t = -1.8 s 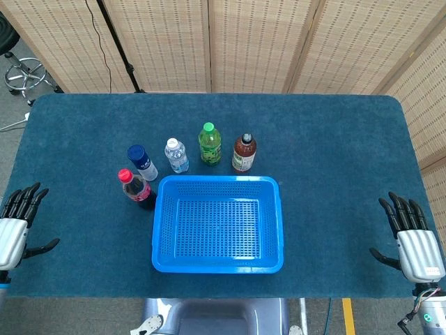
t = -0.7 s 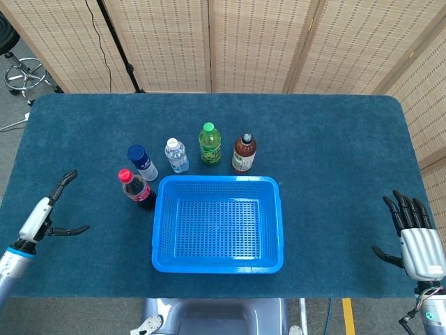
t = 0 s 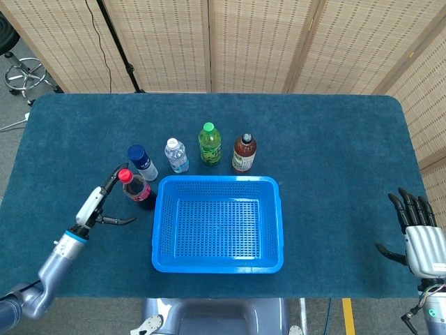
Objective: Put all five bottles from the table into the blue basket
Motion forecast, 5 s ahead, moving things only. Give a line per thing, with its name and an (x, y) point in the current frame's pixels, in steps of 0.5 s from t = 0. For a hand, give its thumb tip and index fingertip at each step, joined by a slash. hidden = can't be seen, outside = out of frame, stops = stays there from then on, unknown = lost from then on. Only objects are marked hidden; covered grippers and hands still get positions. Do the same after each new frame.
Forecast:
cola bottle with red cap: (139, 191) (140, 194) (133, 201) (136, 212) (174, 237) (175, 246) stops
left robot hand: (135, 218)/(128, 164) (143, 201)/(147, 179) (134, 210)/(142, 186) (136, 224)/(147, 198) (174, 250)/(186, 220) (163, 257)/(176, 200) (111, 238)/(111, 177) (60, 224)/(44, 168) (51, 221)/(29, 167) (54, 219)/(33, 166) (58, 217)/(38, 163)
right robot hand: (376, 244)/(389, 195) (377, 244)/(390, 194) (375, 245)/(386, 195) (373, 245)/(384, 195) (375, 243)/(388, 194) (374, 241)/(386, 191) (364, 228)/(374, 176) (322, 200)/(327, 148) (261, 183)/(260, 134) (244, 170)/(246, 125) (239, 163)/(244, 129)

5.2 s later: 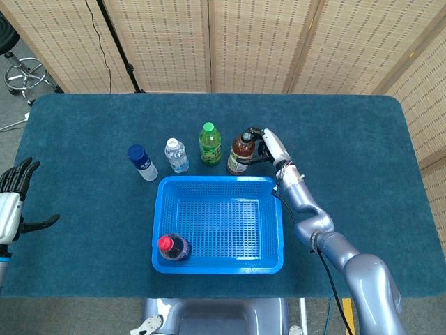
brown tea bottle: (241, 154) (252, 145) (281, 181) (287, 223) (270, 244) (261, 256) (245, 257) (241, 256) stops
white bottle with blue cap: (143, 163) (143, 163) (143, 163) (143, 163) (143, 163) (143, 163) (143, 163) (143, 163) (143, 163) (143, 163) (138, 153)
blue plastic basket: (217, 225) (217, 225) (217, 225) (217, 225) (218, 226) (219, 230) (221, 233) stops
left robot hand: (59, 216)/(40, 163) (60, 218)/(40, 164) (65, 224)/(48, 169) (66, 228)/(51, 174) (66, 230)/(51, 175) (66, 229)/(51, 174) (69, 225)/(54, 171) (75, 205)/(59, 151) (113, 188)/(100, 140) (143, 176)/(135, 140) (143, 162)/(143, 138)
right robot hand: (237, 161)/(244, 133) (249, 154)/(254, 124) (278, 194)/(279, 163) (285, 237)/(284, 205) (269, 258)/(266, 226) (266, 269)/(260, 235) (283, 261)/(272, 208) (342, 243)/(346, 189) (361, 241)/(376, 188) stops

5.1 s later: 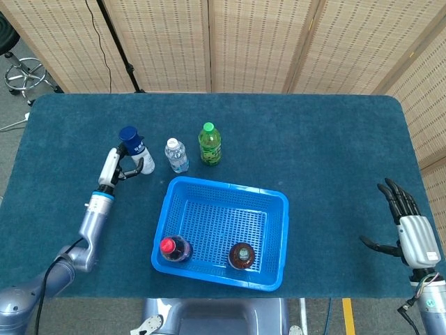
white bottle with blue cap: (137, 150) (154, 174) (202, 207) (215, 230) (212, 230) (211, 230) (211, 230) (211, 230) (211, 230) (217, 233) (233, 238)
clear water bottle: (177, 156) (177, 156) (177, 156) (177, 156) (177, 156) (177, 156) (177, 156) (175, 154) (174, 154) (185, 177) (202, 224)
left robot hand: (142, 159)/(144, 137) (157, 186)/(167, 162) (200, 219)/(207, 194) (202, 230)/(215, 173) (143, 180)/(131, 124) (148, 171)/(135, 124) (178, 170)/(169, 128) (187, 161)/(180, 133) (186, 152)/(184, 146) (196, 177)/(201, 158) (212, 229)/(233, 178)
right robot hand: (360, 237)/(378, 186) (358, 239)/(375, 186) (360, 238)/(377, 186) (358, 239)/(374, 188) (353, 242)/(367, 189) (352, 239)/(365, 187) (355, 235)/(368, 184) (357, 232)/(372, 181) (356, 233)/(370, 182) (355, 234)/(370, 183) (359, 233)/(374, 182)

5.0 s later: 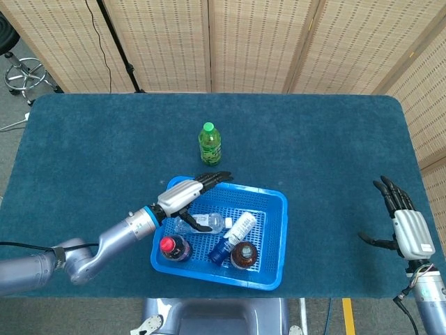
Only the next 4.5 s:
green bottle: (210, 145) (210, 145) (210, 145) (211, 145) (216, 142) (222, 146) (223, 189) (212, 207) (198, 204) (195, 204)
left robot hand: (212, 229)/(233, 178) (189, 165)/(185, 109) (197, 157)/(190, 110) (213, 155)/(206, 119) (220, 147)/(219, 126) (225, 153)/(232, 131) (223, 198)/(239, 177) (208, 219)/(228, 192) (168, 219)/(186, 162) (132, 211)/(141, 153)
right robot hand: (359, 233)/(374, 182) (358, 232)/(372, 181) (358, 230)/(372, 180) (362, 228)/(378, 178) (361, 228)/(376, 178) (357, 231)/(370, 180) (357, 232)/(369, 181) (356, 232)/(368, 181) (353, 238)/(365, 185) (351, 242)/(362, 189)

